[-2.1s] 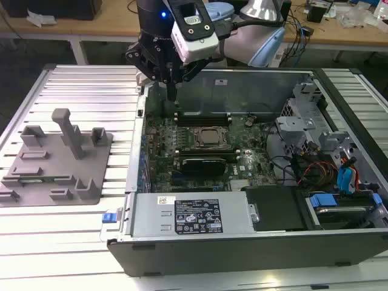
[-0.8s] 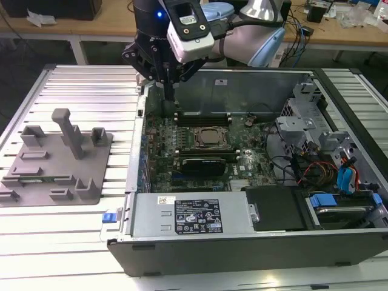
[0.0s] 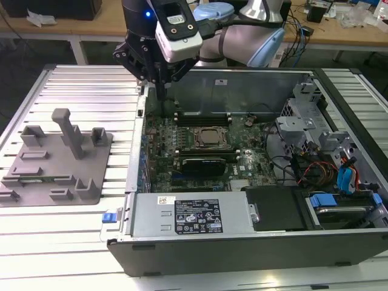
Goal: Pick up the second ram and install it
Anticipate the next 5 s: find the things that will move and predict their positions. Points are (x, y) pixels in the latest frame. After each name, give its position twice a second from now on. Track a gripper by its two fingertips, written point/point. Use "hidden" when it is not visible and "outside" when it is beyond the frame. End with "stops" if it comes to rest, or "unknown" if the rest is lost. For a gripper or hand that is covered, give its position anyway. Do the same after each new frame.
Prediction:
gripper: (161, 108)/(161, 108) (155, 108)/(155, 108) (148, 108)/(148, 108) (143, 108)/(143, 108) (136, 108)/(136, 108) (129, 108)/(129, 108) (124, 108)/(124, 108) (119, 108)/(119, 108) (112, 108)/(112, 108) (106, 108)/(106, 108) (97, 108)/(97, 108)

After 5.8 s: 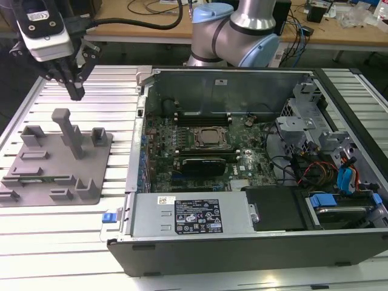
gripper: (82, 108)/(82, 108) (73, 108)/(73, 108) (63, 108)/(63, 108) (55, 108)/(55, 108) (47, 108)/(47, 108) (38, 108)/(38, 108) (31, 108)/(31, 108) (25, 109)/(25, 109) (17, 109)/(17, 109) (10, 111)/(10, 111) (7, 119)/(7, 119)

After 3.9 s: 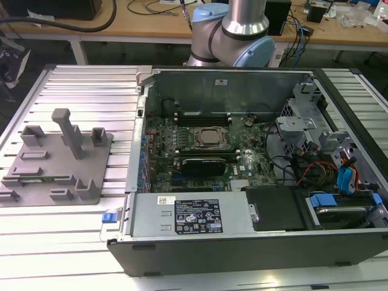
gripper: (19, 109)/(19, 109) (11, 110)/(11, 110) (8, 117)/(8, 117) (6, 126)/(6, 126) (8, 132)/(8, 132) (11, 139)/(11, 139) (14, 145)/(14, 145) stops

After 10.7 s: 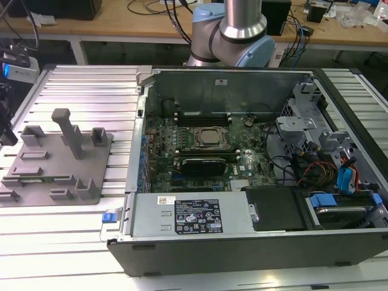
gripper: (11, 152)/(11, 152) (12, 154)/(12, 154) (12, 155)/(12, 155) (13, 155)/(13, 155) (14, 156)/(14, 156) (15, 158)/(15, 158) (16, 162)/(16, 162) (18, 166)/(18, 166) (19, 169)/(19, 169) (20, 172)/(20, 172) (21, 174)/(21, 174)

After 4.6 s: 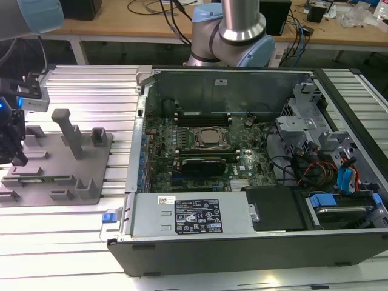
gripper: (20, 173)/(20, 173) (21, 174)/(21, 174) (22, 176)/(22, 176) (23, 177)/(23, 177) (24, 179)/(24, 179) (25, 181)/(25, 181) (25, 182)/(25, 182) (26, 182)/(25, 183) (29, 177)/(24, 190) (31, 180)/(26, 193) (32, 182)/(28, 194)

